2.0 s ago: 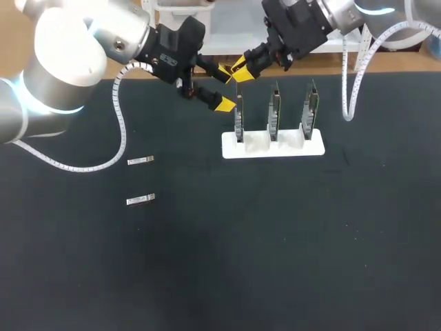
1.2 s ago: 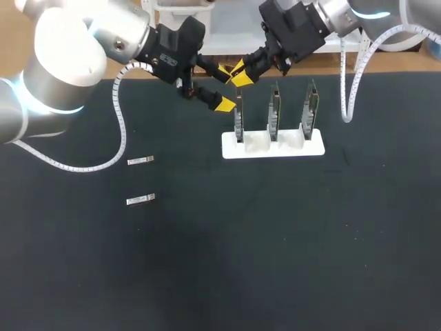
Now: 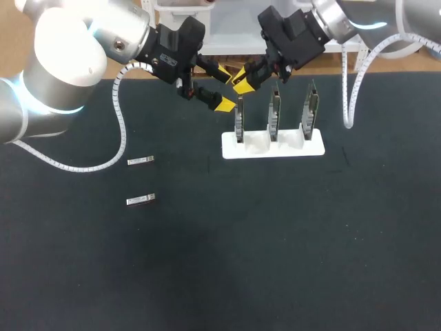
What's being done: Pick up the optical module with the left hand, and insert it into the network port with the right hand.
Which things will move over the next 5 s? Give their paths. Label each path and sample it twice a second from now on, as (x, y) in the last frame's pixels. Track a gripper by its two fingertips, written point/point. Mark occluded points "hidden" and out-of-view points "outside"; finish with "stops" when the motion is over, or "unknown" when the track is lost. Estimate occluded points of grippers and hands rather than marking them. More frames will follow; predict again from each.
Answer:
robot's right gripper: (236, 88)/(235, 84) (238, 84)/(236, 64) (258, 88)/(257, 63) (259, 80)/(258, 73) (255, 78)/(255, 78) (242, 81)/(242, 81) (237, 85)/(237, 84) (236, 84)/(236, 84) (237, 86)/(237, 86) (238, 88)/(238, 88) (239, 89)/(239, 89)

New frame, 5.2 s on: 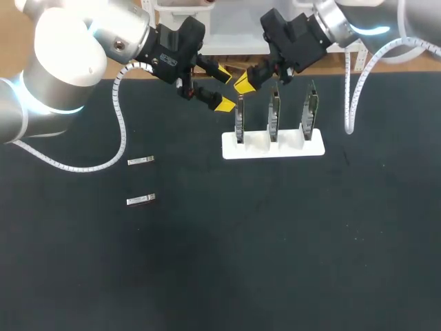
robot's left gripper: (228, 80)/(231, 106) (228, 80)/(231, 106) (228, 80)/(231, 106) (228, 80)/(231, 106) (228, 80)/(231, 106) (228, 80)/(231, 106) (228, 80)/(231, 106) (228, 80)/(231, 106) (228, 80)/(231, 106) (228, 80)/(231, 106) (213, 81)/(216, 108)
robot's right gripper: (239, 89)/(238, 89) (237, 86)/(237, 86) (245, 66)/(245, 66) (288, 69)/(288, 69) (300, 84)/(300, 84) (299, 84)/(299, 84) (292, 86)/(292, 86) (291, 86)/(291, 86) (292, 94)/(289, 80) (293, 98)/(288, 76) (293, 98)/(288, 76)

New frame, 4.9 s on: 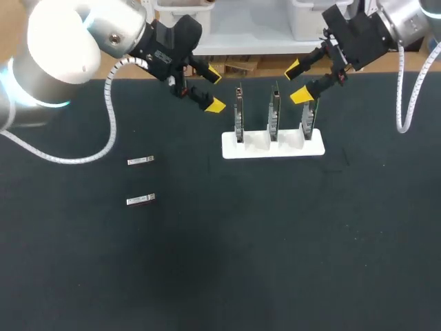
robot's left gripper: (218, 81)/(222, 107) (186, 104)/(188, 133) (158, 135)/(164, 162) (154, 138)/(162, 163) (163, 132)/(168, 159) (159, 138)/(164, 168) (132, 147)/(136, 178) (126, 147)/(130, 176) (133, 145)/(139, 171) (132, 149)/(140, 174) (131, 149)/(139, 175)

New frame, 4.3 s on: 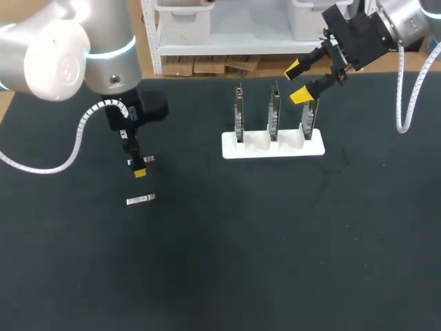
robot's left gripper: (133, 149)/(140, 174) (131, 149)/(139, 175) (130, 147)/(138, 173) (137, 149)/(145, 181) (125, 150)/(133, 182) (125, 150)/(130, 180) (127, 151)/(132, 181) (127, 151)/(132, 181) (129, 149)/(133, 178) stops

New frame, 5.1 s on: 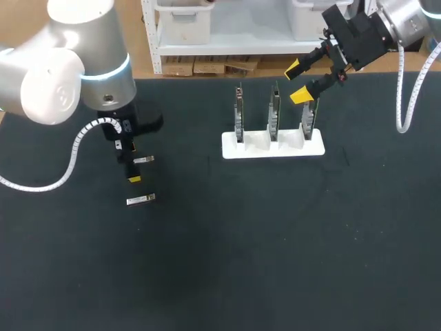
silver optical module: (141, 161) (141, 161) (141, 161) (141, 161) (141, 159) (142, 137) (148, 121) (155, 107) (163, 93) (171, 86) (181, 77)
robot's left gripper: (131, 151)/(135, 179) (131, 152)/(135, 179) (131, 153)/(135, 177) (132, 163)/(133, 168) (133, 161)/(134, 165) (132, 139)/(132, 143) (128, 136)/(129, 141) (144, 117)/(144, 122) (157, 91)/(157, 97) (158, 89)/(158, 95) (175, 77)/(175, 83)

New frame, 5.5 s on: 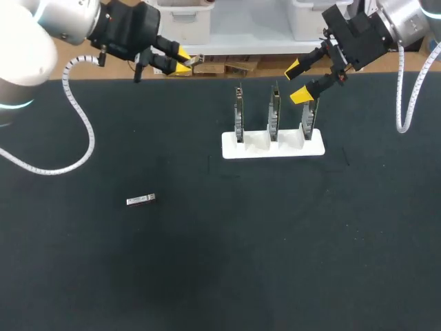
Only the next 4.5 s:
silver optical module: (193, 61) (201, 60) (224, 54) (225, 53) (232, 52) (240, 51) (247, 51) (251, 51) (255, 52) (255, 54)
robot's left gripper: (189, 62)/(188, 68) (198, 61)/(197, 66) (222, 55)/(221, 61) (224, 59)/(223, 64) (226, 52)/(225, 58) (234, 49)/(233, 55) (250, 54)/(249, 60) (259, 61)/(257, 66) stops

